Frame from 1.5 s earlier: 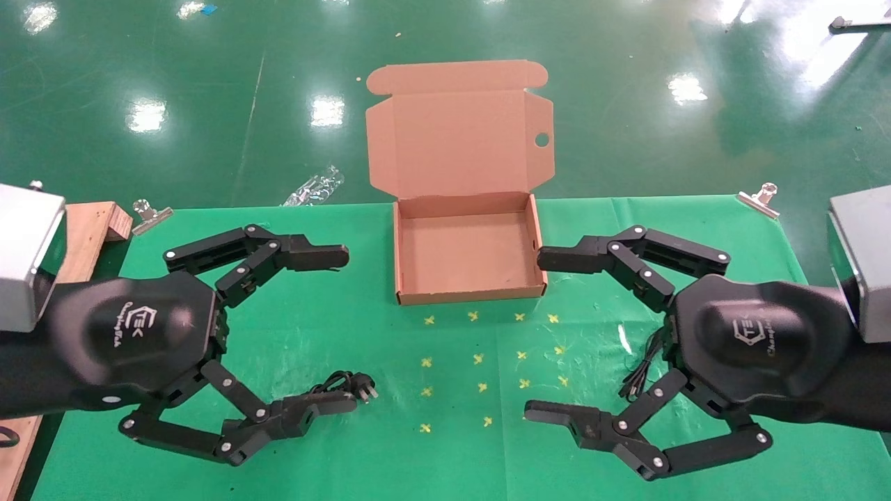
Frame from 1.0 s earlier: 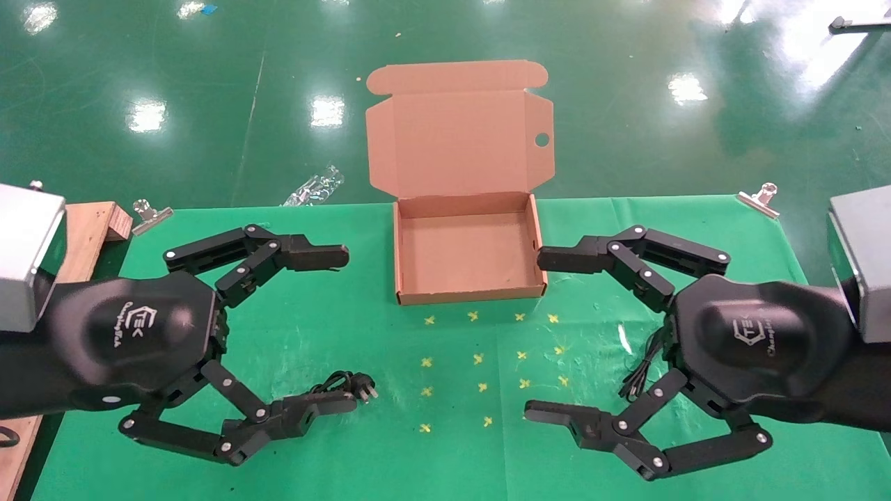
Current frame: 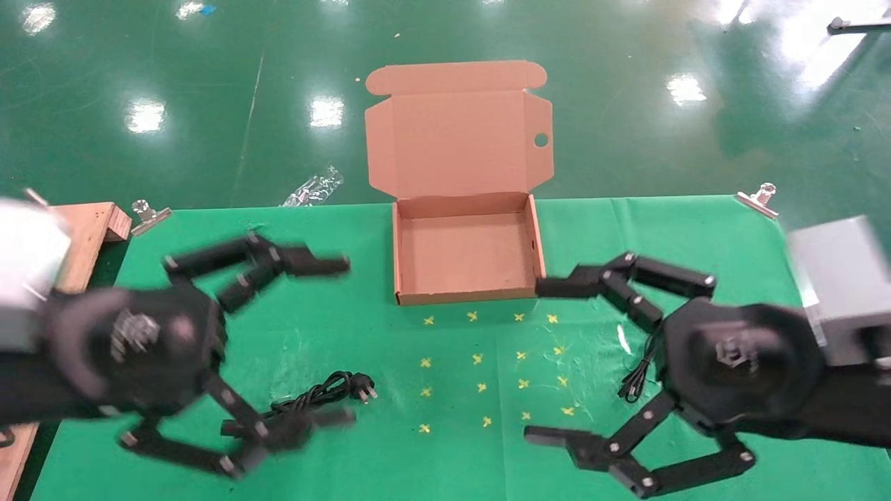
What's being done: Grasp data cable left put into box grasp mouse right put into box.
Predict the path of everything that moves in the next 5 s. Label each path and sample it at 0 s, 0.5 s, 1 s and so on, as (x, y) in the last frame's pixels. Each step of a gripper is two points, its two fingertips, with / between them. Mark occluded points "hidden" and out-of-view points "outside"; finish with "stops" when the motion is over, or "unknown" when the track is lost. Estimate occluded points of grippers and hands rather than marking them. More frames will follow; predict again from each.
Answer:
robot's left gripper: (344, 415)/(343, 306) (333, 433)/(335, 341) (308, 451)/(317, 380) (306, 435)/(309, 377) (307, 432)/(308, 375) (307, 432)/(308, 375) (307, 432)/(308, 375) (308, 432)/(308, 376) (310, 426)/(310, 382) (313, 414)/(313, 394) (313, 409)/(313, 399)
robot's right gripper: (557, 407)/(563, 300) (563, 418)/(569, 323) (591, 416)/(599, 333) (606, 417)/(616, 337) (659, 449)/(657, 376) (687, 399)/(670, 340) (673, 381)/(654, 328) (673, 377)/(654, 326) (670, 374)/(654, 333) (663, 364)/(656, 344) (660, 357)/(658, 352)

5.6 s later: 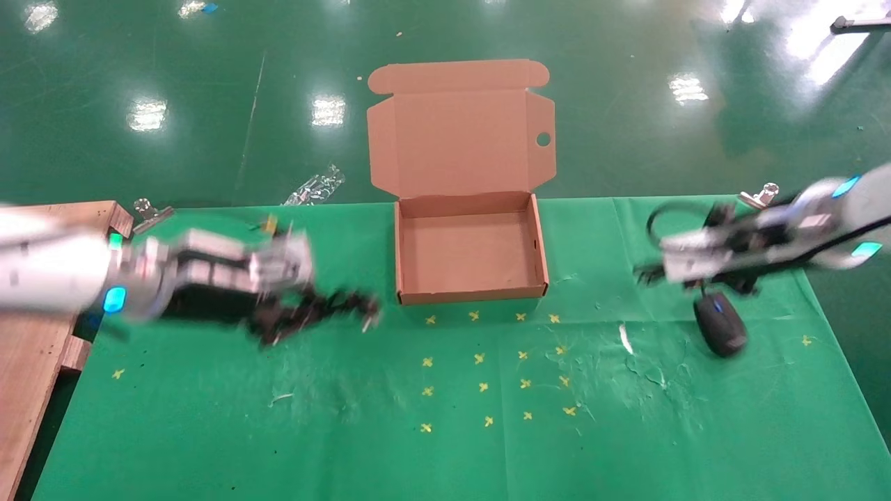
black bundled power cable: (301, 313) (504, 255) (481, 242) (474, 242) stops
black wired mouse: (716, 319) (651, 177) (649, 178) (601, 183) (543, 216) (486, 255) (465, 271) stops
robot's left gripper: (346, 313)/(344, 303) (472, 254)/(471, 244) (481, 248)/(479, 237) (426, 219)/(419, 201) (316, 197)/(293, 166) (314, 201)/(284, 162) (313, 201)/(282, 161) (314, 202)/(284, 161) stops
robot's right gripper: (692, 257)/(691, 253) (722, 160)/(721, 155) (711, 134)/(710, 128) (619, 112)/(617, 107) (490, 173)/(488, 168) (493, 225)/(492, 222) (516, 231)/(515, 225) (512, 247)/(508, 231) (499, 313)/(498, 272) (488, 354)/(495, 291) (499, 370)/(512, 288)

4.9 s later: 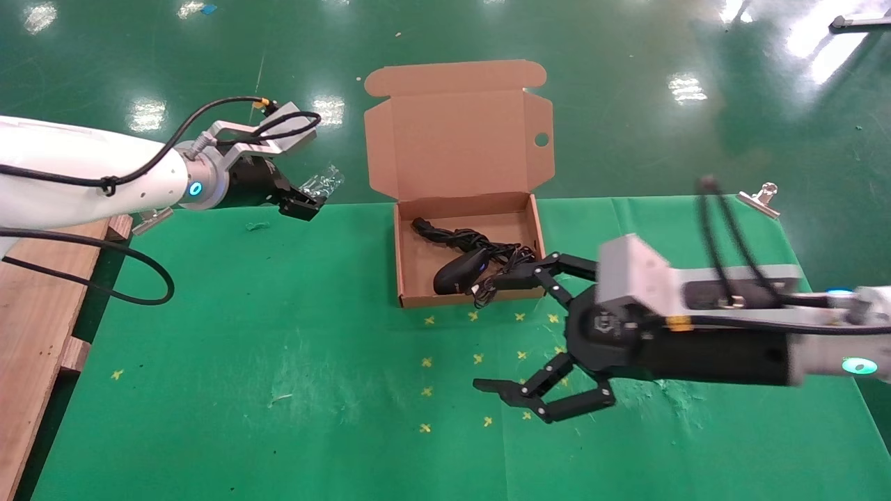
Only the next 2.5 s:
robot's left gripper: (315, 203)/(284, 163) (338, 248)/(308, 211) (372, 293)/(344, 254) (388, 319)/(366, 267) (366, 359)/(356, 270) (328, 408)/(328, 282)
robot's right gripper: (494, 368)/(506, 290) (539, 379)/(548, 274) (558, 384)/(564, 269) stops

